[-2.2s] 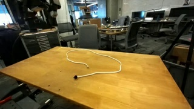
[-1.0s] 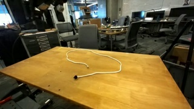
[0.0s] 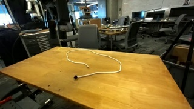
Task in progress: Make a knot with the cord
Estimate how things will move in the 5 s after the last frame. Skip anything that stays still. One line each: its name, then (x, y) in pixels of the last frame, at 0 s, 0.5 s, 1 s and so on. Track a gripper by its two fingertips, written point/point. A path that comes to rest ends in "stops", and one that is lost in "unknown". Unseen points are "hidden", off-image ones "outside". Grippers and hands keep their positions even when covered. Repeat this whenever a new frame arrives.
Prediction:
gripper: (64, 39)/(55, 39) (63, 39)/(54, 38) (69, 36)/(63, 34) (76, 36)/(72, 31) (74, 40)/(69, 36) (73, 49)/(67, 45) (75, 58)/(67, 57) (74, 64)/(67, 62) (74, 74)/(69, 69) (78, 81)/(74, 73) (80, 72)/(77, 67)

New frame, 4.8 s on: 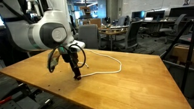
white cord: (93, 62) (93, 62) (93, 62) (93, 62) (93, 62) (93, 61) (88, 58) (75, 54) (62, 54) (65, 58) (65, 58)
gripper: (79, 79)/(76, 71) (78, 70)/(75, 67) (79, 72)/(74, 68) (80, 81)/(75, 75) (77, 83)/(75, 80) (76, 79)/(76, 79) (73, 54)/(73, 54) (49, 34)/(49, 34) (25, 34)/(23, 33) (40, 40)/(33, 39) (58, 41)/(47, 43)

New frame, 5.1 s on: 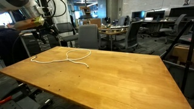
gripper: (58, 41)/(46, 43) (53, 53)/(38, 55) (52, 55)/(37, 57) (65, 46)/(51, 51) (65, 46)/(52, 51) (63, 56)/(49, 60) (70, 55)/(58, 60) (78, 58)/(67, 64) (85, 63)/(75, 69) (90, 65)/(80, 71) (94, 64)/(86, 68)

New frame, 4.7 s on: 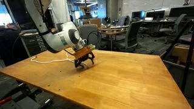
gripper: (92, 64)/(83, 69) (91, 66)/(85, 69) (81, 71)/(80, 71) (88, 66)/(87, 66) (112, 55)/(110, 55) (112, 58)/(103, 60) (104, 62)/(90, 64) (92, 64)/(80, 66) (91, 66)/(83, 67) (92, 67)/(88, 68) (96, 68)/(95, 68)

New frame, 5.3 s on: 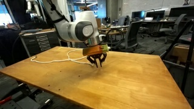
white cord: (67, 58) (67, 58) (67, 58) (67, 58) (67, 58) (75, 59) (80, 60) (75, 59) (71, 59) stops
gripper: (101, 67)/(98, 67) (101, 63)/(91, 66) (96, 64)/(86, 68) (94, 66)/(91, 68) (94, 67)/(93, 67) (114, 63)/(113, 63) (133, 65)/(131, 65) (102, 53)/(101, 53) (83, 48)/(82, 48) (79, 50)/(78, 50) (84, 49)/(79, 51)

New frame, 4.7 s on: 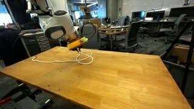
gripper: (80, 51)/(78, 51) (86, 47)/(80, 51) (90, 47)/(82, 52) (91, 50)/(84, 56) (97, 52)/(88, 57) (88, 56)/(76, 58) (84, 57)/(72, 58) (90, 54)/(80, 58) (93, 52)/(84, 55) (92, 53)/(83, 57) (96, 50)/(87, 54)

